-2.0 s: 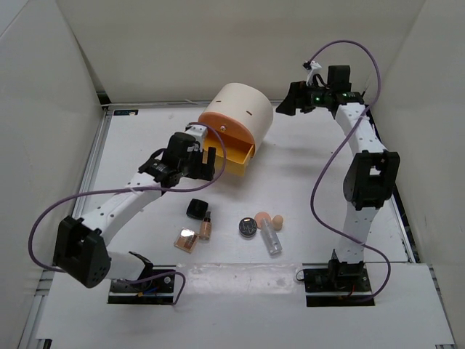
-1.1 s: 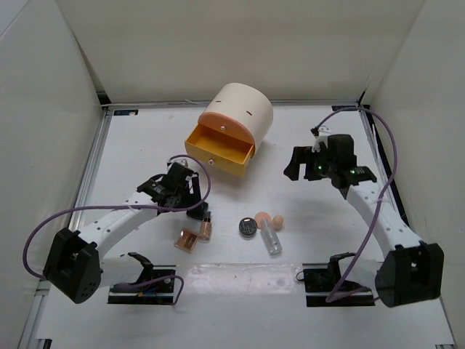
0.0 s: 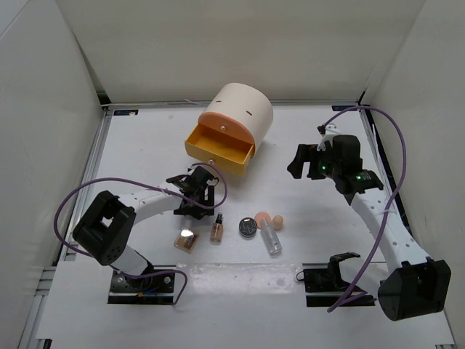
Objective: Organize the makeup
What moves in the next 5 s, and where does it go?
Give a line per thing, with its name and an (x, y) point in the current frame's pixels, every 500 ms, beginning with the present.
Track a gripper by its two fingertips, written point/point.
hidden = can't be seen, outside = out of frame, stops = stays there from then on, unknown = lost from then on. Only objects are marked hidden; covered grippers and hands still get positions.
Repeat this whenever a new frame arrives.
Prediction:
black square compact: (197, 209) (198, 209) (199, 190) (210, 148) (221, 146) (231, 156) (235, 157) (235, 157) (235, 157) (235, 157) hidden
round black powder jar: (248, 227) (248, 227) (248, 227) (248, 227) (248, 227) (248, 227) (248, 227) (247, 227) (246, 227) (242, 209) (230, 162)
foundation bottle with black cap: (217, 229) (226, 230) (230, 230) (231, 230) (231, 230) (231, 230) (231, 230) (231, 230) (229, 230) (222, 230) (212, 228)
robot's left gripper: (185, 213)/(208, 213) (189, 207)/(208, 208) (189, 184)/(210, 183) (204, 135)/(225, 133) (200, 131)/(222, 128) (196, 132)/(220, 129) (174, 183)/(198, 176) (168, 211)/(192, 204) (167, 211)/(191, 204) (169, 209)/(193, 203) (187, 213)/(210, 211)
robot's right gripper: (289, 167)/(311, 166) (290, 168)/(313, 166) (291, 167)/(314, 165) (293, 166)/(316, 164) (295, 165)/(319, 163) (290, 170)/(312, 164) (246, 226)/(259, 206) (242, 235)/(250, 213) (244, 237)/(250, 222) (238, 216)/(246, 200) (225, 154)/(240, 142)

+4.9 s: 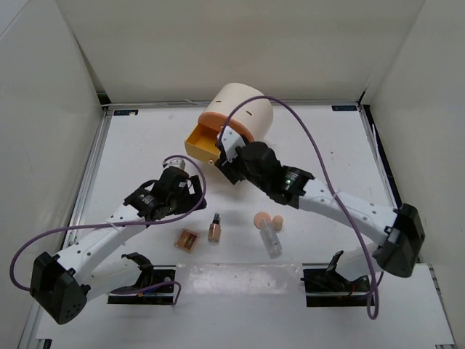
round black powder jar: (231, 169) (228, 153) hidden (235, 153) (235, 153) (235, 153) (236, 152) (241, 148) stops
foundation bottle with black cap: (215, 229) (207, 227) (205, 227) (205, 227) hidden hidden hidden hidden (220, 148) stops
robot's left gripper: (182, 207)/(205, 203) (193, 215)/(216, 215) (196, 215)/(218, 215) (200, 228)/(214, 229) (204, 211)/(214, 211) (209, 136)/(219, 133) (213, 137)/(223, 133) (205, 143)/(227, 135) (185, 175)/(209, 170) (170, 238)/(194, 233) (174, 246)/(198, 242)
robot's right gripper: (224, 165)/(238, 151) (227, 149)/(244, 138) (229, 145)/(253, 130) (274, 156)/(303, 149) (283, 161)/(312, 156) (289, 162)/(318, 159) (298, 163)/(329, 163) (292, 179)/(321, 174) (273, 196)/(297, 185) (266, 207)/(287, 194) (264, 206)/(285, 193)

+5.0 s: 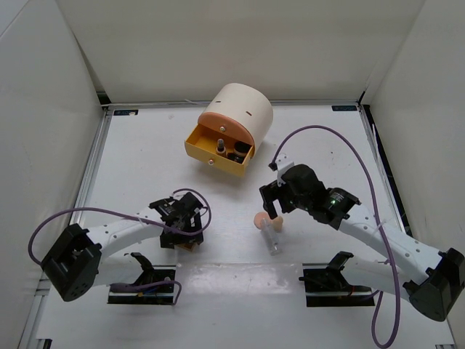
brown eyeshadow palette: (187, 240) (202, 234) (206, 231) (209, 229) (209, 228) hidden hidden hidden (224, 154) stops
robot's left gripper: (175, 246)/(198, 243) (189, 238)/(212, 241) (192, 229)/(215, 234) (202, 225)/(222, 232) (203, 214)/(223, 220) (208, 150)/(229, 149) (216, 139)/(237, 137) (217, 145)/(237, 143) (208, 143)/(231, 140) (206, 136)/(230, 133) (190, 159)/(215, 158)
robot's right gripper: (264, 206)/(286, 193) (264, 206)/(285, 192) (265, 205)/(286, 192) (266, 204)/(288, 191) (270, 200)/(293, 188) (273, 194)/(297, 184) (276, 191)/(302, 182) (279, 191)/(305, 184) (279, 193)/(305, 185) (276, 202)/(300, 191) (270, 184)/(295, 173)

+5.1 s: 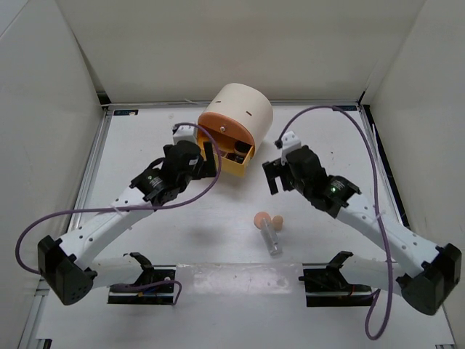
cream round makeup organizer: (236, 121) (236, 121) (236, 121) (236, 121) (236, 121) (235, 121) (235, 119) (235, 119) (235, 119) (234, 120) (227, 127)
yellow drawer: (220, 148) (220, 148) (220, 148) (227, 141) (231, 136) (231, 135) (231, 135) (231, 135) (231, 135) (230, 136) (222, 142)
grey-green drawer: hidden hidden hidden hidden (229, 148) (229, 148) (229, 148) (229, 148) (229, 148) (228, 150) (219, 158)
robot's left gripper: (188, 163)/(214, 162) (191, 181)/(214, 186) (197, 163)/(219, 169) (207, 149)/(227, 155) (211, 141)/(232, 146) (210, 152)/(229, 156) (219, 149)/(231, 152) (217, 152)/(229, 154) (219, 152)/(227, 154) (220, 155)/(225, 156) (208, 171)/(213, 172)
robot's right gripper: (269, 179)/(294, 168) (265, 107)/(284, 96) (251, 105)/(264, 94) (247, 106)/(257, 94) (248, 105)/(258, 93) (251, 106)/(260, 94) (253, 106)/(263, 96) (256, 107)/(265, 98) (257, 108)/(267, 100) (260, 111)/(269, 103) (262, 113)/(273, 106)

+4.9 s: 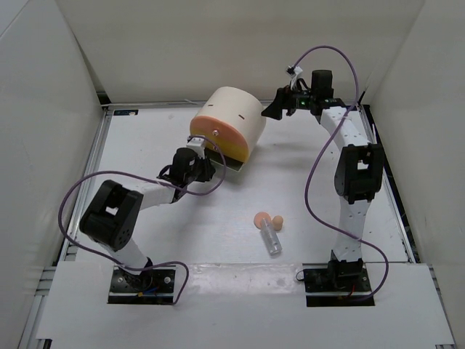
cream round makeup organizer: (229, 126) (218, 132) (215, 126) stops
yellow drawer: (224, 141) (214, 148) (211, 143) stops
grey-green drawer: (220, 156) (212, 163) (211, 158) (211, 158) (210, 162) (210, 168) stops
beige makeup sponge: (278, 222) (278, 222) (278, 222) (278, 222) (278, 222) (278, 222) (278, 222) (278, 222) (278, 222) (278, 222) (271, 211)
robot's left gripper: (209, 169)/(214, 169) (203, 177)/(208, 178) (203, 169)/(208, 170) (204, 170)/(209, 170) (200, 181)/(205, 181) (204, 190)/(209, 190) (195, 192)/(215, 191) (182, 187)/(204, 182) (181, 181)/(205, 176) (180, 185)/(203, 181) (175, 186)/(199, 181)
robot's right gripper: (262, 113)/(272, 106) (262, 113)/(274, 104) (228, 139)/(239, 118) (224, 134)/(239, 116) (224, 137)/(240, 120) (224, 136)/(241, 120) (225, 137)/(243, 119) (247, 167)/(268, 152) (273, 217)/(288, 212) (274, 219)/(282, 217) (275, 205)/(275, 205)

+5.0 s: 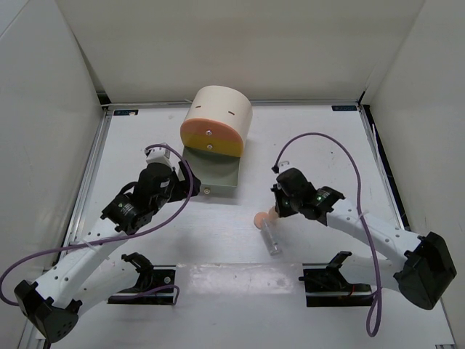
beige makeup sponge: (274, 213) (231, 179) (205, 181) (204, 181) (204, 182) (204, 182) (202, 182) hidden (201, 182) (201, 182) hidden
clear plastic bottle: (270, 236) (270, 236) (270, 236) (270, 236) (266, 231) (241, 198) (223, 184) (213, 176) (213, 175) (213, 175) hidden
robot's left gripper: (175, 186)/(199, 181) (175, 188)/(199, 184) (177, 192)/(201, 189) (181, 192)/(204, 190) (183, 192)/(207, 190) (176, 192)/(199, 189) (166, 194)/(191, 192) (211, 196)/(233, 204) (254, 210)/(269, 219) (254, 206)/(254, 206) (205, 173)/(224, 172)
robot's right gripper: (276, 209)/(276, 209) (231, 175)/(234, 174) (227, 181)/(246, 167) (263, 239)/(282, 228) (265, 239)/(273, 235) (218, 178)/(225, 170) (207, 176)/(220, 157) (270, 161)/(297, 155) (324, 172)/(352, 181) (321, 171)/(349, 180) (300, 163)/(326, 167)

